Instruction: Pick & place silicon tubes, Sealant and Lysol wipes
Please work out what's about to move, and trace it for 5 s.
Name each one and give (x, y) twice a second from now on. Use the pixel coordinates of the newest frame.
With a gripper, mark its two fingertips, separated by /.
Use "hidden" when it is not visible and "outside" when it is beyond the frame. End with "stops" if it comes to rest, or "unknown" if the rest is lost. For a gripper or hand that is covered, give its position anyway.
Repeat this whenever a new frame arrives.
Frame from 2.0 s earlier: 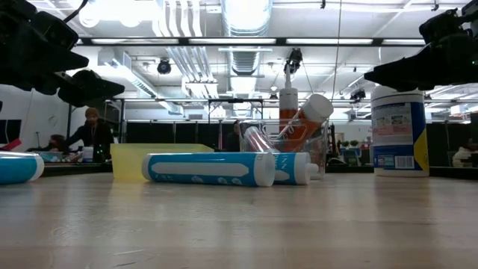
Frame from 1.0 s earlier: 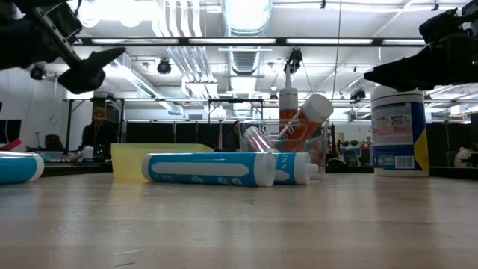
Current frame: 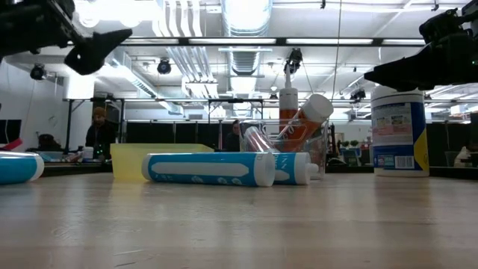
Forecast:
blue and white sealant tube: (16, 167) (16, 167) (16, 167) (16, 167) (16, 167) (16, 167) (16, 167) (16, 167) (16, 167) (30, 168) (28, 168)
robot's left gripper: (131, 38)/outside outside outside outside (33, 48)/(60, 38) outside outside outside outside outside outside

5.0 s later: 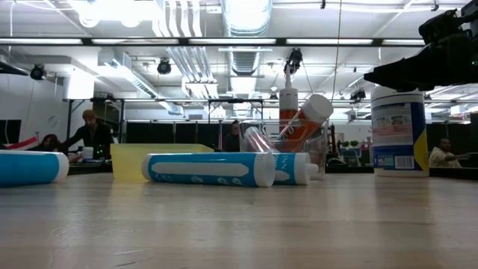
blue and white sealant tube: (28, 168) (46, 167) (152, 24) (125, 120) (95, 145) (81, 163) (88, 172) (117, 176) (123, 88) (117, 69) (108, 72)
robot's left gripper: outside outside outside (130, 36)/(131, 35) (135, 15)/(135, 14) (148, 7)/(149, 6) (126, 87)/(127, 66) (119, 240)/(123, 249) (178, 60)/(181, 30) (169, 11)/outside (122, 49)/(135, 40)

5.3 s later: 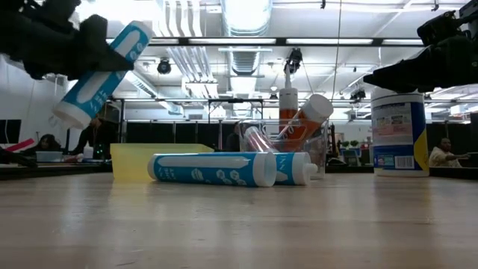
blue and white sealant tube: (103, 75) (106, 82) (108, 90) (123, 90) (138, 90) (153, 121) (169, 159) (168, 163) stops
robot's left gripper: (116, 67)/(129, 60) (112, 81)/(128, 77) (108, 86)/(125, 84) (106, 91)/(124, 88) (140, 89)/(151, 82) (148, 99)/(160, 93) (145, 101)/(163, 93) (168, 95)/(182, 84) (190, 82)/(194, 70) (205, 105)/(203, 107) (214, 178)/(205, 177)

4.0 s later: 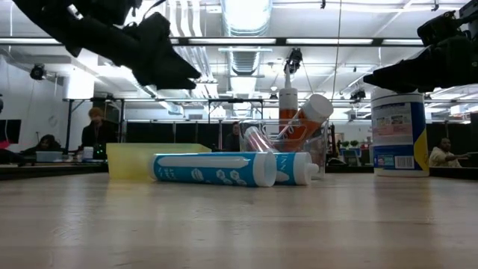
blue and white sealant tube: (212, 169) (211, 169) (209, 168) (210, 160) (223, 121) (230, 84) (189, 53) (147, 22) (149, 48) (141, 98) (115, 154)
robot's left gripper: (190, 82)/(194, 70) (205, 105)/(203, 107) (214, 178)/(205, 177) (224, 155)/(213, 156) (233, 113)/(227, 120) (246, 64)/(246, 72) (181, 17)/(192, 11) (149, 18)/(158, 9) (152, 39)/(162, 33) (151, 44)/(163, 37) (152, 44)/(162, 39)

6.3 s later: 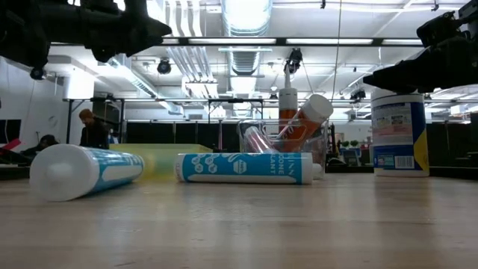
blue and white sealant tube: (88, 170) (88, 170) (88, 170) (88, 170) (88, 170) (96, 170) (130, 170) (144, 170) (157, 170) (157, 171) (148, 172)
blue and white sealant tube: (246, 168) (246, 168) (246, 168) (246, 168) (246, 168) (246, 168) (260, 168) (272, 168) (287, 169) (296, 169) (300, 169)
robot's left gripper: (156, 42)/(164, 33) (162, 36)/(166, 20) (154, 2)/outside (145, 61)/(163, 40) (116, 75)/(143, 69) (91, 131)/(120, 133) (114, 184)/(141, 185) (122, 172)/(149, 173) (138, 192)/(164, 191) (134, 185)/(163, 183) (123, 195)/(154, 194)

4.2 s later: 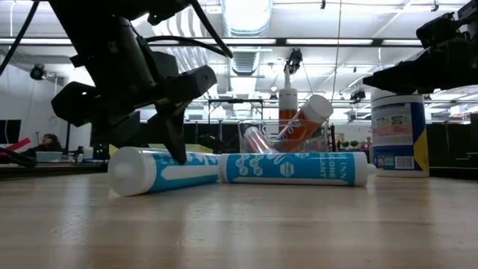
blue and white sealant tube: (164, 170) (152, 171) (149, 172) (152, 171) (155, 170) (168, 111) (180, 52) (190, 25) (188, 47) (149, 76) (147, 84)
blue and white sealant tube: (295, 169) (297, 169) (304, 169) (314, 169) (324, 169) (341, 169) (359, 169) (369, 170) stops
robot's left gripper: (140, 191)/(166, 191) (125, 185)/(157, 182) (122, 210)/(153, 210) (125, 212)/(154, 213) (156, 153)/(178, 149) (187, 27)/(209, 9) outside (184, 39)/(205, 32) (180, 60)/(199, 58) (142, 90)/(159, 86) (136, 99)/(153, 97)

